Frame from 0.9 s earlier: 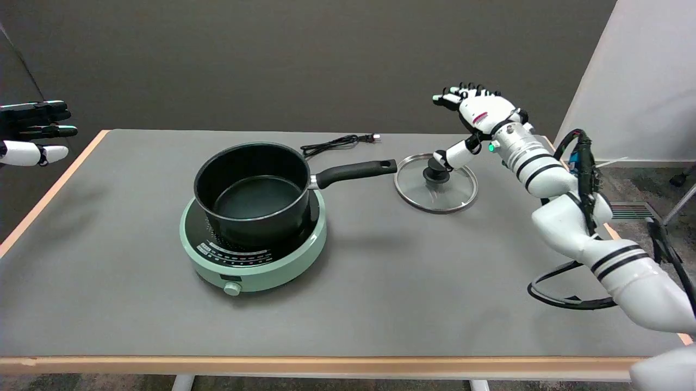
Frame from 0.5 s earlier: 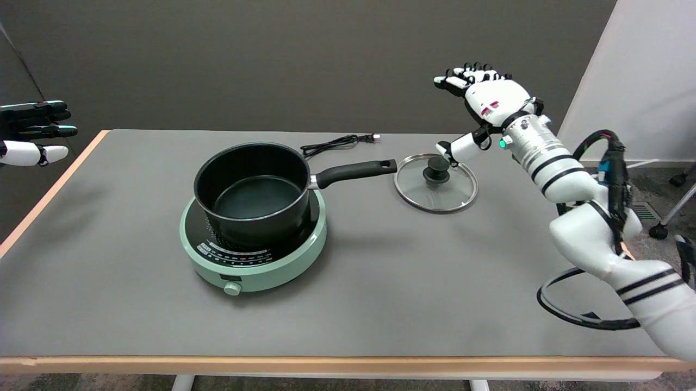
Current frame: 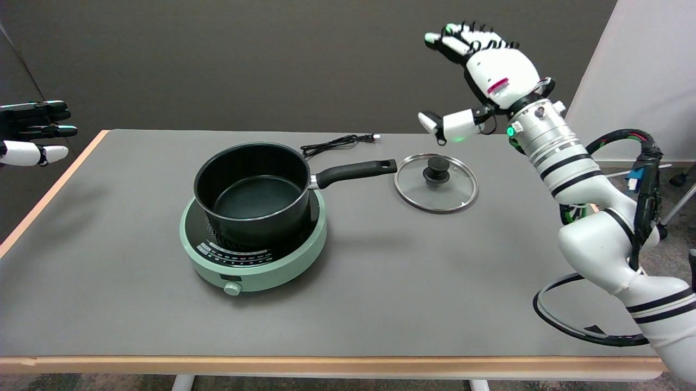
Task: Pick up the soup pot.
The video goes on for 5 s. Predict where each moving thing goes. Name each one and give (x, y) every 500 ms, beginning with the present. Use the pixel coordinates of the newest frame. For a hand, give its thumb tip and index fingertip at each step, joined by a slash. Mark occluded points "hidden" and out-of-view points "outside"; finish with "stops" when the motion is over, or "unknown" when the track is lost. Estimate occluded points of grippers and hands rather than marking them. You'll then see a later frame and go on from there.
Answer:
right robot hand: (420, 115)/(426, 38) (417, 169)/(405, 11) (406, 209)/(383, 18) (385, 235)/(360, 62) (366, 238)/(341, 82) (348, 230)/(323, 81) (329, 232)/(300, 86) (331, 232)/(310, 91) (336, 226)/(327, 92) (329, 223)/(322, 94) (327, 224)/(321, 98)

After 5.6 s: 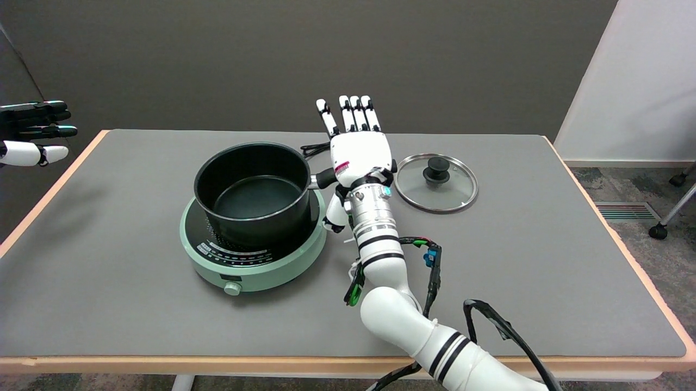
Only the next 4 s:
black soup pot: (261, 193) (261, 193) (261, 193) (261, 193) (261, 193) (261, 193) (261, 192) (266, 178) (305, 162)
right robot hand: (325, 226)/(320, 102) (325, 226)/(324, 128) (324, 225)/(326, 140) (324, 224)/(331, 151) (326, 218)/(335, 158) (329, 209)/(337, 161) (331, 201)/(338, 165) (337, 189)/(346, 158) (373, 177)/(388, 148)

